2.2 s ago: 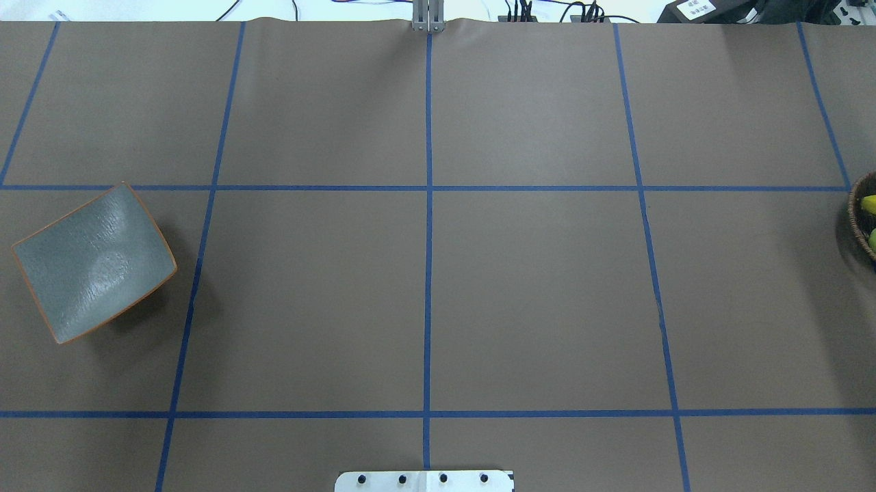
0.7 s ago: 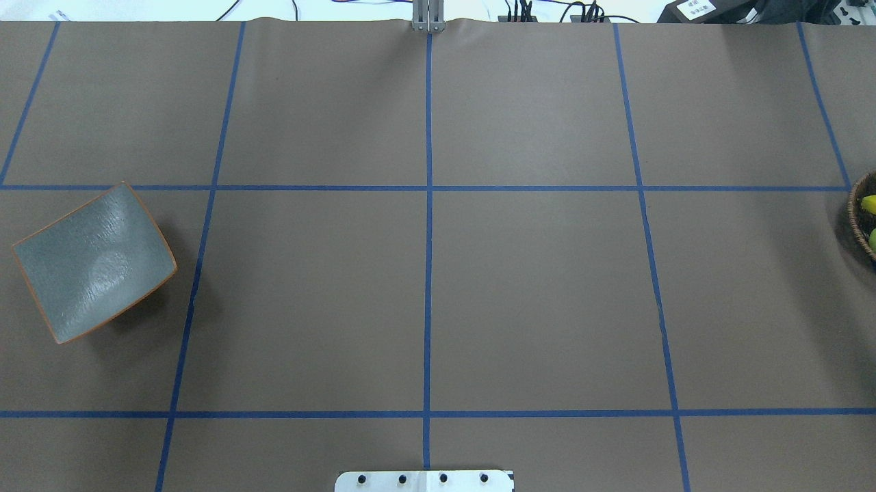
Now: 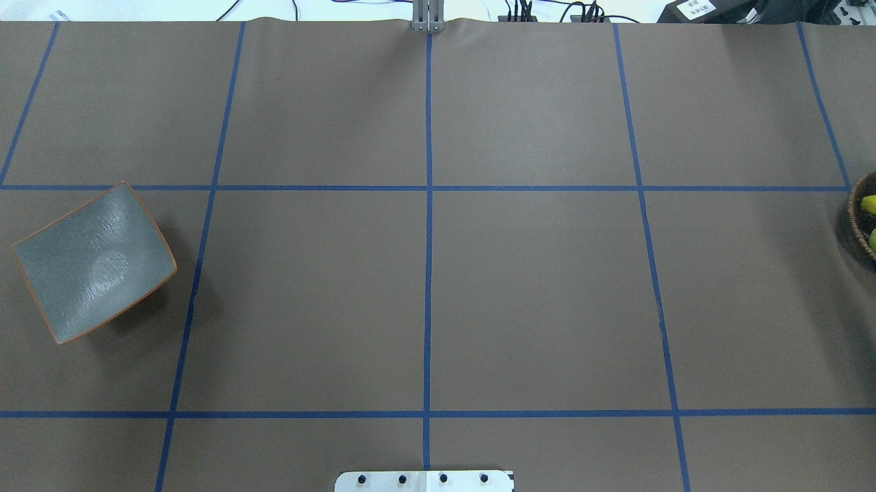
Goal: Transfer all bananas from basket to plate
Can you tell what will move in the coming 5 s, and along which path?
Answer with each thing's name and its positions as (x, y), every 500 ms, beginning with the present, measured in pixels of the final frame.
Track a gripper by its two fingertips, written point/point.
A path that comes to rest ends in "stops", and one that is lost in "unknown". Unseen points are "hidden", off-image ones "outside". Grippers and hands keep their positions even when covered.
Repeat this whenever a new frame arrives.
greenish-yellow banana: hidden hidden hidden hidden hidden hidden hidden hidden (790, 107) (664, 95) (563, 103)
robot's left gripper: outside outside outside outside outside outside outside outside outside outside outside/(5, 116)
robot's right gripper: outside outside outside outside outside outside outside (848, 147)/(872, 141) (768, 102)/(790, 101) (637, 80)/(659, 86) (545, 75)/(568, 87)

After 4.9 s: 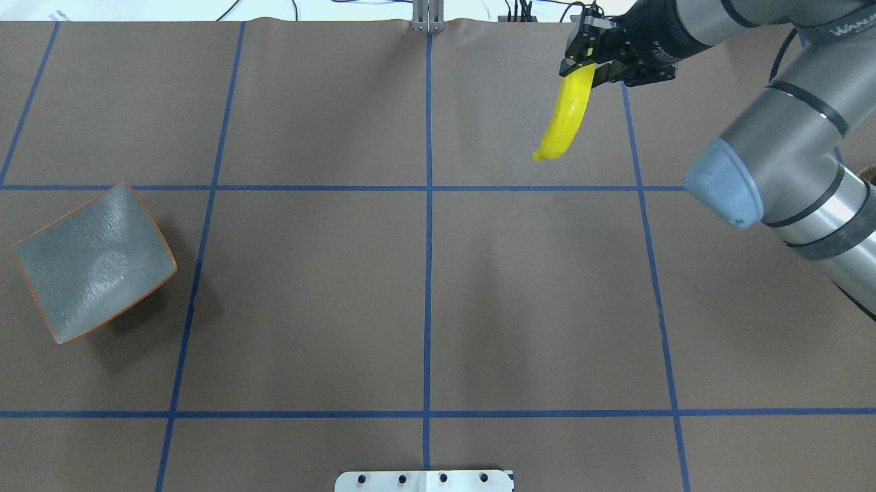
greenish-yellow banana: (571, 101) (509, 112) (475, 112) (445, 129) (414, 146) (398, 158) (391, 167) (385, 175) (377, 183) (363, 192) (301, 215)
robot's left gripper: outside (69, 89)/(107, 88) (191, 111)/(229, 110) (297, 152)/(335, 161) (333, 173)/(368, 188) (352, 197)/(385, 216) (360, 207)/(391, 228) (377, 215)/(393, 226) (376, 216)/(391, 226) (365, 219)/(379, 228) (303, 245)/(316, 253)
robot's right gripper: (555, 75)/(577, 85) (493, 79)/(517, 94) (464, 75)/(489, 92) (428, 84)/(455, 101) (394, 114)/(422, 129) (372, 146)/(402, 159) (362, 162)/(393, 174) (359, 166)/(391, 178) (356, 168)/(398, 181) (380, 147)/(449, 169) (491, 100)/(549, 119)

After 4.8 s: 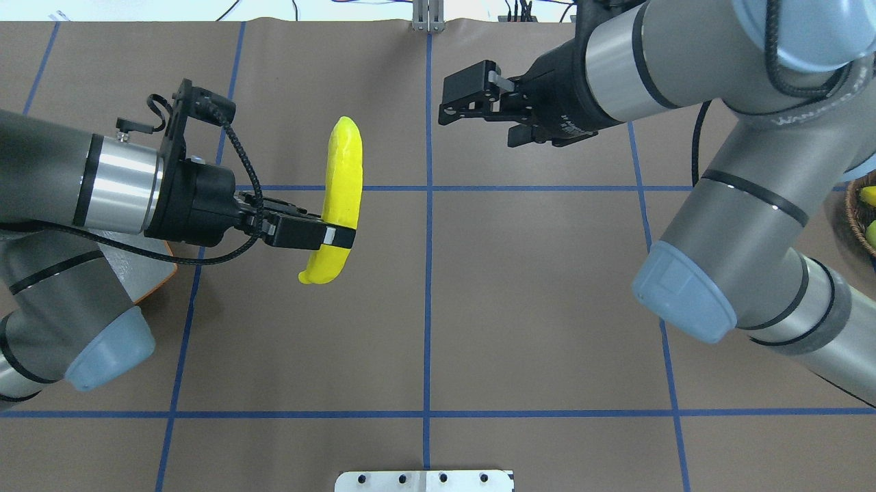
greenish-yellow banana: (339, 202) (240, 235) (150, 257) (112, 282) (108, 270) (104, 258) (104, 246) stops
robot's left gripper: (335, 231)/(348, 240) (242, 261)/(254, 268) (152, 280)/(166, 284) (115, 298)/(132, 300) (114, 287)/(133, 286) (107, 265)/(126, 265) (98, 257)/(127, 259) (55, 224)/(100, 230) (34, 203)/(77, 210) stops
robot's right gripper: (441, 116)/(503, 138) (568, 95)/(623, 102) (695, 105)/(747, 97) (802, 122)/(851, 105) (825, 125)/(872, 107) (825, 124)/(873, 107) (826, 125)/(874, 108) (834, 134)/outside outside outside outside

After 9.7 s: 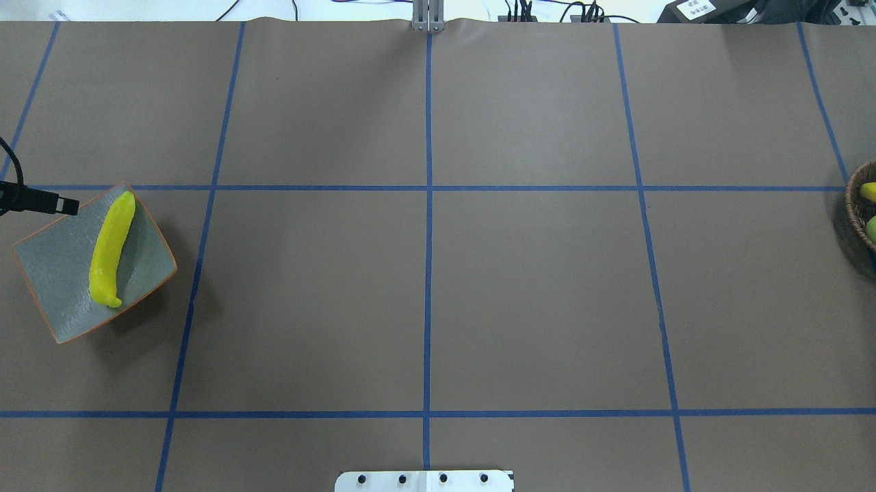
golden-yellow banana: hidden hidden hidden hidden (662, 93) (614, 117) (533, 156) (481, 189) (448, 210) (435, 218) (431, 221)
robot's left gripper: (35, 200)/(77, 209) (36, 200)/(79, 208) (38, 199)/(80, 207) (67, 171)/(108, 177) (144, 124)/(183, 117) (251, 122)/(290, 112) (338, 162)/(373, 163) (378, 195)/(411, 203) (400, 212)/(433, 222) (412, 223)/(445, 235) (420, 231)/(449, 242)
robot's right gripper: outside outside outside (823, 74)/(845, 64) (682, 71)/(705, 71) (573, 91)/(598, 99) (503, 131)/(528, 139) (456, 163)/(483, 170) (421, 184)/(450, 190) (407, 193)/(437, 198) (405, 195)/(435, 200)

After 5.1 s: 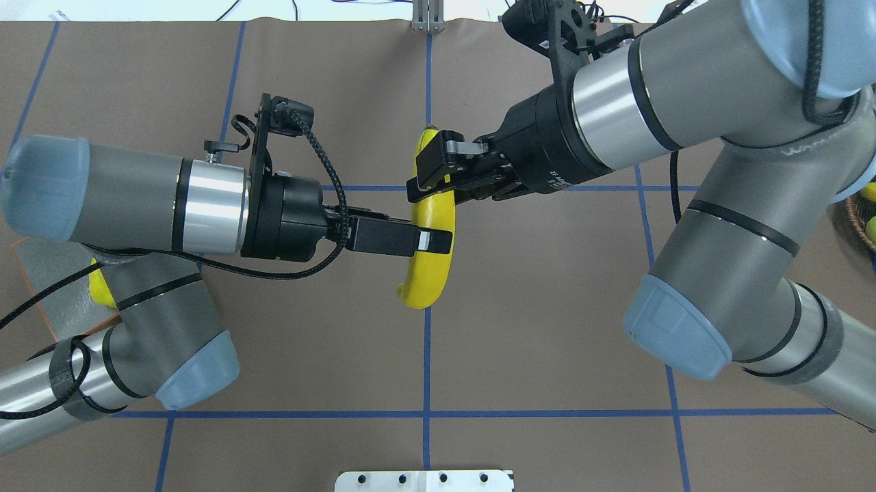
golden-yellow banana: (431, 221) (425, 223) (410, 226) (350, 239) (250, 235) (173, 224) (112, 234) (90, 240) (86, 241) stops
robot's left gripper: (421, 231)/(449, 242) (434, 236)/(447, 242) (428, 238)/(441, 243) (363, 253)/(375, 257) (263, 247)/(274, 248) (179, 228)/(192, 225) (127, 232)/(145, 230) (70, 255)/(91, 256) (56, 257)/(77, 258) (67, 238)/(92, 240) (37, 210)/(92, 221)
robot's right gripper: (405, 195)/(435, 200) (403, 193)/(436, 199) (405, 163)/(468, 177) (488, 91)/(545, 114) (599, 61)/(649, 75) (704, 89)/(753, 88) (785, 100)/(834, 90) (831, 108)/outside stops

